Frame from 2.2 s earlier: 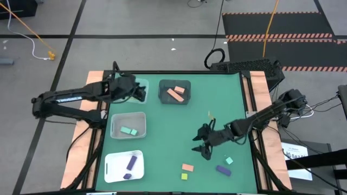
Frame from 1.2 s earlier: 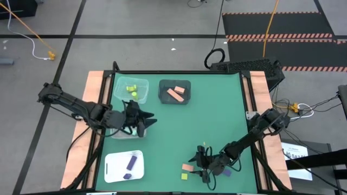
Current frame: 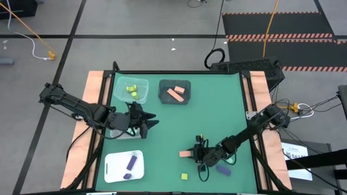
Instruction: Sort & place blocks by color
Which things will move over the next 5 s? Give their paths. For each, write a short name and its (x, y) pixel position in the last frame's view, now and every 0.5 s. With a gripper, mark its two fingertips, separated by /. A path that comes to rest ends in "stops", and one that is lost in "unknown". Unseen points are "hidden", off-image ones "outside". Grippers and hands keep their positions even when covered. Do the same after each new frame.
salmon pink block: (185, 154) (182, 133) (179, 112) (179, 109) (179, 108) (179, 107) (178, 101) (173, 93) (168, 88) (167, 92) (167, 94)
robot's left gripper: (156, 116)/(159, 121) (156, 115)/(159, 121) (169, 115)/(171, 123) (172, 104)/(175, 109) (175, 105)/(178, 110) (179, 107)/(180, 108) (179, 101)/(179, 103) (175, 91)/(175, 93) (168, 88)/(169, 89) (167, 91)/(170, 94) (167, 84)/(172, 88)
robot's right gripper: (186, 155)/(186, 151) (181, 125)/(182, 121) (180, 113)/(182, 109) (181, 110)/(183, 106) (181, 109)/(183, 105) (180, 109)/(183, 104) (185, 103)/(192, 95) (185, 114)/(191, 110) (183, 111)/(189, 107) (182, 120)/(187, 116) (185, 132)/(187, 125)

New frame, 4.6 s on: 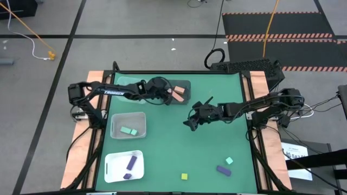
yellow cube: (184, 177) (184, 177) (184, 177) (184, 177) (183, 175) (182, 174) (183, 163) (184, 139) (183, 117) (181, 112) (181, 110)
robot's left gripper: (167, 90)/(171, 94) (167, 85)/(172, 89) (170, 115)/(173, 120) (165, 132)/(167, 138) (165, 133)/(166, 140) (165, 133)/(166, 140) (166, 128)/(168, 135) (168, 120)/(170, 126) (170, 109)/(173, 113) (173, 106)/(176, 109) (179, 108)/(181, 112)
robot's right gripper: (183, 122)/(187, 118) (185, 134)/(187, 127) (187, 154)/(186, 144) (185, 176)/(182, 167) (183, 183)/(179, 173) (182, 178)/(180, 170) (184, 171)/(182, 167) (183, 137)/(184, 133) (182, 117)/(184, 113) (180, 111)/(182, 107) (179, 110)/(180, 106)

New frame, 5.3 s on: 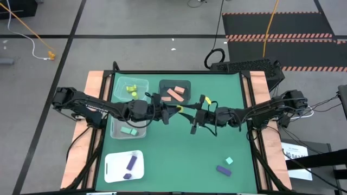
yellow cube: (180, 109) (181, 109) (180, 113) (176, 109) (164, 96) hidden hidden hidden hidden hidden (128, 98)
robot's left gripper: (180, 107)/(180, 108) (180, 107)/(181, 108) (180, 112)/(180, 114) (179, 106)/(179, 109) (158, 93)/(160, 94) (134, 87)/(136, 87) (130, 86)/(133, 86) (131, 87)/(133, 87) (140, 93)/(142, 94) (150, 103)/(152, 104) (162, 111)/(164, 112)
robot's right gripper: (179, 111)/(180, 106) (178, 116)/(181, 106) (187, 132)/(189, 125) (190, 137)/(193, 131) (188, 134)/(190, 128) (198, 127)/(200, 119) (214, 143)/(217, 138) (226, 159)/(229, 154) (229, 164)/(228, 157) (230, 163)/(227, 156) (227, 163)/(226, 159)

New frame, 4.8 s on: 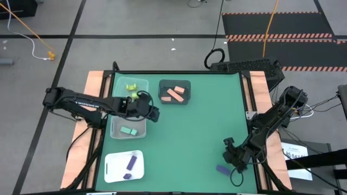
mint green cube: hidden (214, 150) (197, 126) (189, 123) (189, 125) (187, 125) (187, 123) (187, 123) (185, 121) (183, 120) (173, 126)
robot's left gripper: (156, 108)/(158, 109) (167, 112)/(168, 113) (176, 125)/(176, 126) (180, 125)/(180, 126) (180, 128)/(180, 129) (185, 125)/(185, 126) (190, 123)/(189, 124) (190, 122)/(189, 123) (188, 120)/(187, 121) (186, 118)/(185, 122) (179, 124)/(179, 128)
robot's right gripper: (228, 163)/(225, 157) (214, 155)/(214, 150) (195, 128)/(196, 124) (187, 125)/(188, 120) (187, 125)/(188, 120) (186, 127)/(186, 122) (185, 125)/(185, 120) (185, 128)/(185, 117) (188, 133)/(190, 125) (192, 143)/(193, 138) (204, 163)/(204, 159)

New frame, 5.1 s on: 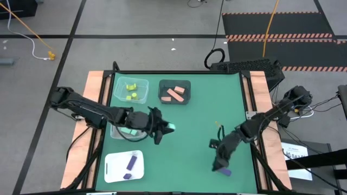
long purple block: (223, 171) (223, 171) (223, 171) (223, 171) (223, 171) (223, 171) (223, 171) (223, 169) (214, 154) (201, 132) (192, 121)
robot's left gripper: (173, 125)/(174, 129) (141, 124)/(144, 127) (133, 122)/(138, 125) (132, 122)/(140, 126) (133, 123)/(140, 126) (133, 123)/(140, 126) (133, 123)/(140, 126) (133, 123)/(140, 126) (149, 125)/(155, 129) (173, 116)/(174, 126) (177, 111)/(180, 119)
robot's right gripper: (211, 170)/(212, 165) (219, 174)/(221, 168) (218, 173)/(218, 166) (224, 178)/(226, 172) (224, 172)/(227, 166) (221, 174)/(220, 165) (218, 171)/(216, 164) (218, 169)/(217, 166) (209, 158)/(208, 155) (197, 125)/(197, 122) (185, 114)/(185, 110)

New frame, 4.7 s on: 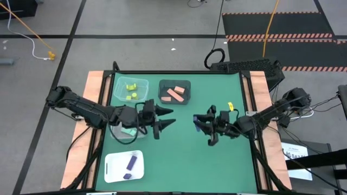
long purple block: (197, 123) (188, 119) (182, 115) (182, 116) (182, 115) (181, 113) (178, 115) (169, 125) (160, 135) (138, 155) (132, 166)
robot's left gripper: (173, 111)/(175, 120) (178, 112)/(181, 119) (179, 113)/(181, 123) (180, 110)/(182, 120) (180, 109)/(182, 119) (183, 109)/(185, 118) (185, 113)/(186, 117) (185, 117)/(185, 121) (174, 124)/(175, 126) (137, 168)/(138, 170) (123, 165)/(126, 168)
robot's right gripper: (194, 119)/(194, 116) (181, 112)/(182, 109) (179, 111)/(179, 107) (179, 113)/(179, 110) (179, 110)/(180, 106) (179, 110)/(179, 107) (178, 111)/(178, 108) (178, 114)/(179, 106) (201, 112)/(203, 104) (213, 113)/(215, 106) (214, 114)/(217, 106)

